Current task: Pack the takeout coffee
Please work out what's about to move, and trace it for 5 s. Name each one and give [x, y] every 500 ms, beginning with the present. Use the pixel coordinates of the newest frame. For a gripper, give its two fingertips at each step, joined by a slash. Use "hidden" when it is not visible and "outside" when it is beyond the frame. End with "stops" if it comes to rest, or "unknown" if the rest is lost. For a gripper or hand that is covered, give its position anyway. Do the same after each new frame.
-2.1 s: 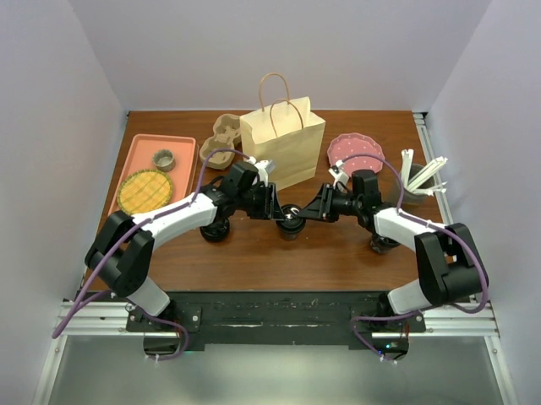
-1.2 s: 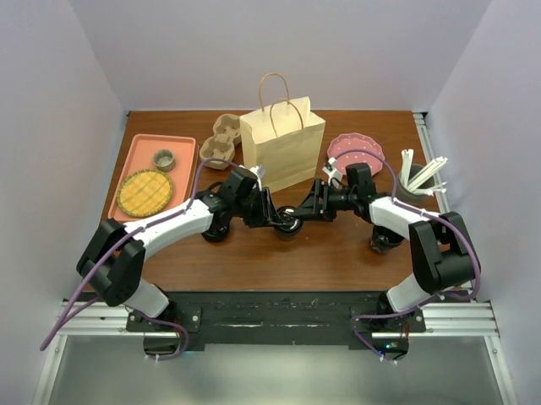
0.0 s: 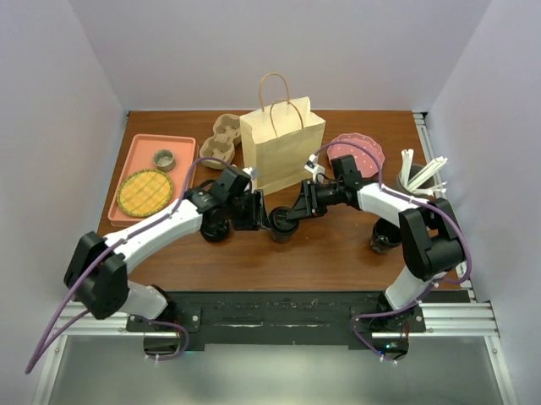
black coffee cup: [282, 227] [277, 235] [275, 236] [274, 236] [273, 237] [273, 237] [275, 244] [273, 257] [273, 262] stops
black cup lid: [283, 220] [277, 229] [275, 230] [274, 230] [273, 231] [273, 230] [270, 237] [271, 234] [273, 228] stops
robot's left gripper: [258, 228]/[270, 226] [247, 232]/[256, 232] [252, 225]/[260, 225] [254, 227]/[259, 227] [255, 229]/[259, 228] [253, 234]/[257, 233] [252, 240]/[256, 238] [250, 242]/[255, 240] [249, 234]/[256, 232] [249, 232]/[258, 230] [251, 249]/[260, 246]
robot's right gripper: [288, 219]/[293, 219] [282, 228]/[287, 227] [280, 228]/[286, 228] [279, 230]/[284, 229] [278, 230]/[283, 229] [275, 227]/[284, 227] [274, 222]/[286, 223] [279, 227]/[290, 227] [286, 224]/[299, 223] [294, 226]/[307, 230] [286, 234]/[300, 238]

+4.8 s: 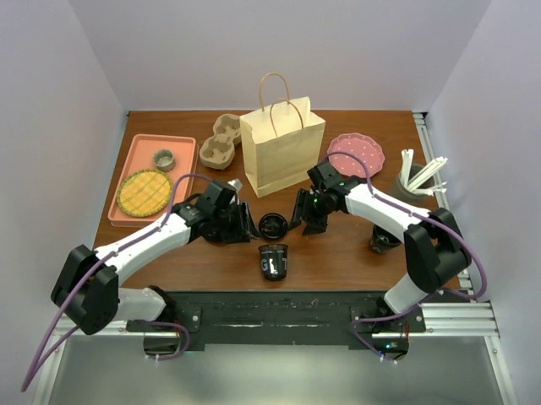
black coffee cup: [273, 262] [279, 262] [288, 263] [299, 264] [309, 268] [317, 272] [319, 263] [313, 234] [310, 240] stops
robot's left gripper: [249, 240]/[259, 237] [253, 251]/[263, 245] [253, 247]/[263, 241] [255, 249]/[265, 243] [250, 256]/[261, 252] [247, 260]/[258, 256] [243, 255]/[254, 252] [231, 200]/[241, 200] [231, 203]/[240, 208] [260, 217]/[265, 227] [274, 234]/[275, 246]
robot's right gripper: [289, 229]/[302, 234] [285, 234]/[298, 238] [285, 240]/[299, 245] [284, 240]/[299, 243] [294, 248]/[307, 247] [307, 261]/[312, 261] [307, 227]/[307, 227] [302, 227]/[302, 227] [296, 234]/[302, 232] [302, 209]/[314, 208] [339, 194]/[354, 196]

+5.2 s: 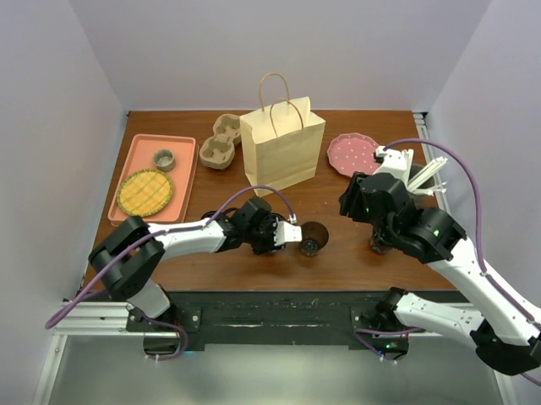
black cup lid: [273, 226] [273, 226] [288, 200] [295, 193] [295, 187] [293, 183] [294, 179] [311, 185] [314, 235] stops
robot's left gripper: [275, 237]/[275, 248] [275, 240]/[275, 240] [294, 214]/[294, 214] [295, 194]/[295, 194] [294, 186]/[294, 186] [293, 177]/[293, 177] [290, 177]/[290, 177] [258, 177]/[259, 174] [231, 193]/[245, 194] [220, 208]/[236, 208] [219, 212]/[235, 212]
robot's right gripper: [341, 197]/[356, 199] [345, 200]/[360, 202] [320, 207]/[333, 200] [303, 215]/[309, 201] [300, 209]/[307, 194] [296, 203]/[301, 189] [288, 195]/[288, 194] [309, 186]/[309, 186] [310, 234]/[310, 234] [308, 236]/[308, 236] [306, 239]/[306, 238]

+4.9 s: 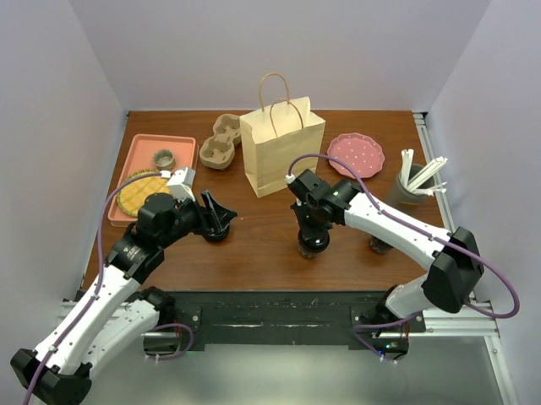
black coffee cup: [312, 241] [312, 242] [312, 242] [312, 242] [312, 242] [310, 243] [303, 241] [295, 241] stops
black cup lid: [314, 238] [313, 238] [313, 238] [313, 238] [312, 238] [311, 238] [304, 236] [295, 236] stops
robot's left gripper: [219, 212]/[235, 213] [221, 214]/[237, 213] [256, 224]/[271, 226] [284, 226]/[297, 228] [290, 232]/[300, 233] [288, 236]/[296, 237] [280, 233]/[291, 234] [261, 220]/[273, 220] [269, 226]/[278, 228] [270, 228]/[278, 230] [271, 232]/[278, 232]
robot's right gripper: [306, 238]/[306, 238] [299, 235]/[306, 233] [321, 216]/[336, 216] [317, 231]/[334, 230] [316, 237]/[332, 237] [311, 239]/[323, 238] [308, 236]/[317, 236] [298, 235]/[306, 233] [297, 235]/[304, 234] stops

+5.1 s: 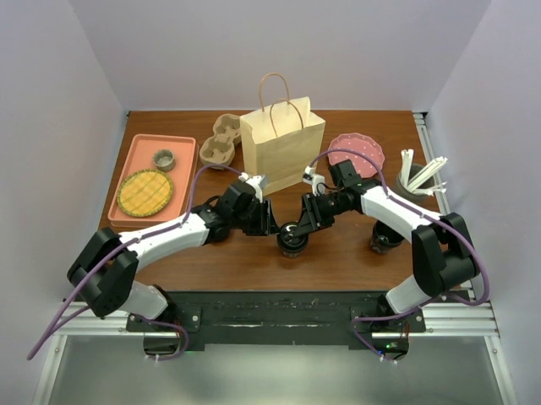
black coffee cup: [292, 241] [286, 242] [281, 242] [281, 239] [285, 236] [290, 232] [294, 230] stops
black cup lid: [292, 236] [286, 237] [281, 237] [281, 234] [285, 230] [291, 227] [295, 225] stops
robot's left gripper: [270, 231]/[278, 232] [265, 224]/[279, 224] [261, 235]/[273, 234] [264, 238]/[276, 236] [271, 233]/[281, 231] [276, 228]/[286, 228] [280, 226]/[289, 227] stops
robot's right gripper: [295, 235]/[301, 234] [292, 236]/[298, 235] [284, 237]/[292, 238] [285, 235]/[293, 239] [287, 232]/[299, 237] [301, 209]/[316, 212] [307, 219]/[315, 221] [309, 217]/[315, 218] [308, 216]/[313, 219] stops

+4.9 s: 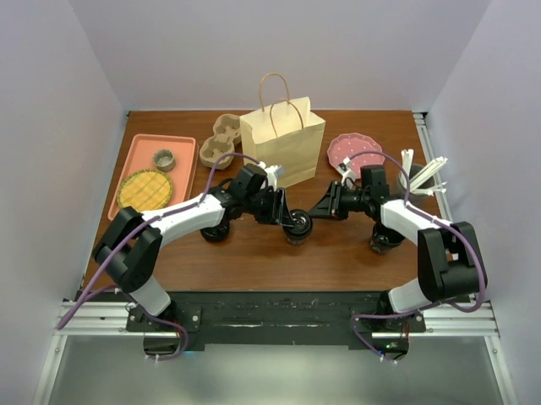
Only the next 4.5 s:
black coffee cup: [297, 229] [298, 229] [298, 228] [298, 228] [298, 228] [298, 228] [298, 228] [303, 224] [307, 224] [310, 224]
black cup lid: [298, 223] [298, 223] [298, 222] [298, 222] [298, 222] [298, 222] [298, 222] [304, 218] [308, 218] [312, 219]
robot's left gripper: [282, 226]/[291, 226] [282, 226]/[291, 227] [282, 228]/[291, 228] [282, 228]/[291, 228] [282, 229]/[291, 228] [282, 228]/[291, 227] [282, 229]/[291, 228] [288, 220]/[296, 221] [296, 218]/[302, 222] [297, 217]/[303, 221]
robot's right gripper: [308, 215]/[311, 216] [308, 216]/[309, 217] [307, 209]/[311, 211] [316, 218]/[322, 221] [313, 228]/[318, 231] [309, 228]/[313, 231] [309, 232]/[311, 233] [314, 203]/[321, 204] [317, 205]/[323, 208] [317, 207]/[321, 209]

